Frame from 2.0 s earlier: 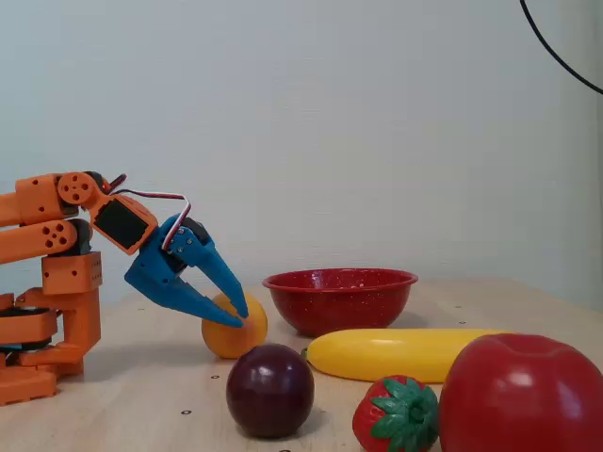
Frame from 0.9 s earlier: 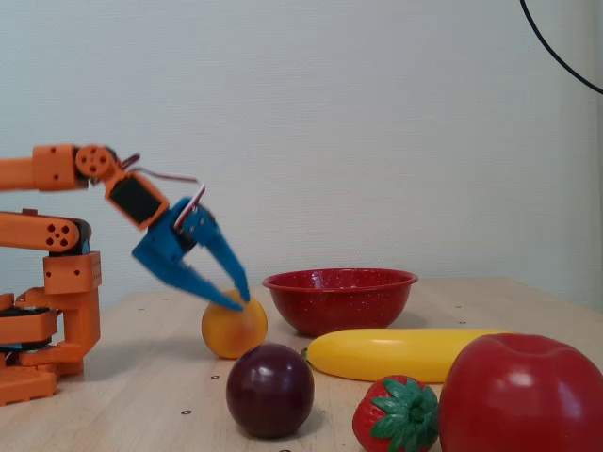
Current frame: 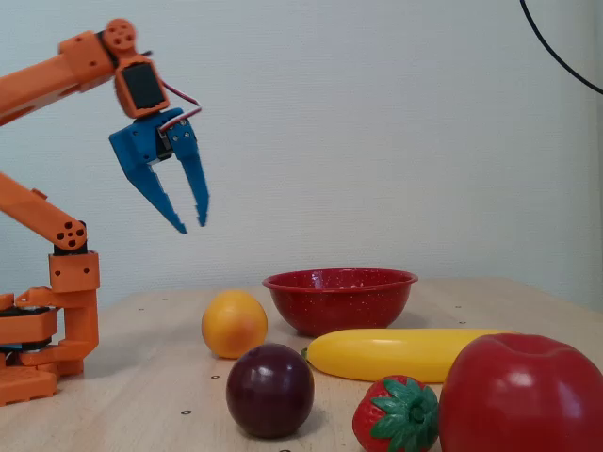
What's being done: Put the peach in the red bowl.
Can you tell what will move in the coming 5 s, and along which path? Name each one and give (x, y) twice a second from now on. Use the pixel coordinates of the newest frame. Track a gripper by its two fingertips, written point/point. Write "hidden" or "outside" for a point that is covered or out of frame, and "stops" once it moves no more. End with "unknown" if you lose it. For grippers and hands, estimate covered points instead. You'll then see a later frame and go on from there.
blue gripper: (185, 233)/(203, 225) (169, 247)/(254, 220) (176, 266)/(273, 247) (185, 293)/(284, 280) (191, 318)/(295, 311) (194, 334)/(308, 326) (200, 341)/(316, 330) (201, 342)/(317, 332) (199, 343)/(313, 336) (199, 344)/(297, 347) (201, 338)/(279, 344)

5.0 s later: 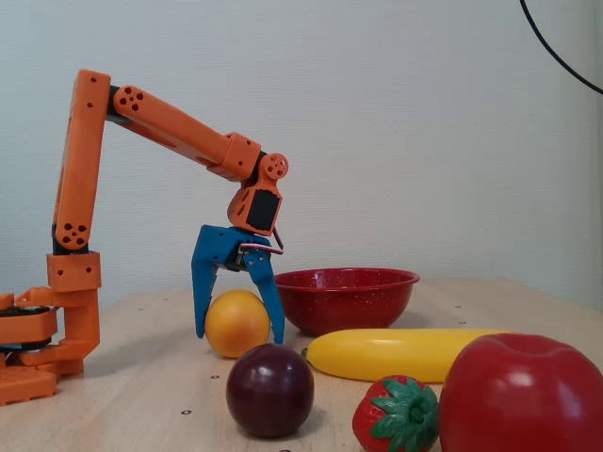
yellow-orange peach: (237, 324) (237, 324) (267, 292) (297, 260) (327, 228) (328, 269) (337, 294) (368, 297) (360, 297) (368, 298) (366, 298)
blue gripper: (201, 338)/(279, 344) (202, 337)/(279, 344) (238, 311)/(307, 302) (274, 285)/(334, 260) (311, 259)/(362, 218) (311, 294)/(359, 259) (317, 285)/(367, 232) (299, 252)/(323, 236) (262, 248)/(269, 240) (239, 300)/(245, 291) (252, 307)/(256, 298)

